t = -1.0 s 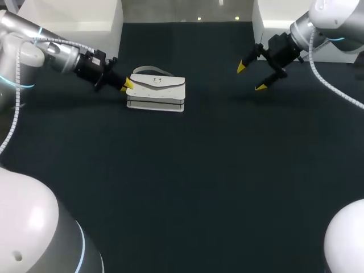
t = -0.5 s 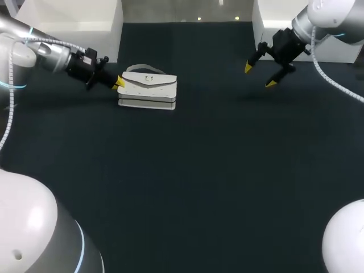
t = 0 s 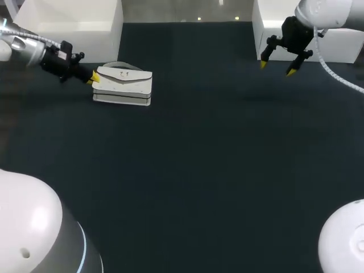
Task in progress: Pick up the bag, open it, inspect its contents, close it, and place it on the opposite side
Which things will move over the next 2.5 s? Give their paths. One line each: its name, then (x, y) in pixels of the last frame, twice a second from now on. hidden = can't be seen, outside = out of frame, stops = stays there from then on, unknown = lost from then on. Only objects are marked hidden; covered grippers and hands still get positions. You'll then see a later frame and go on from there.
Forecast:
white handbag: (122, 85) (102, 83) (81, 82) (71, 80) (66, 80) (65, 80)
robot's left gripper: (97, 79) (73, 80) (52, 77) (41, 76) (36, 75) (28, 70)
robot's right gripper: (276, 69) (283, 68) stops

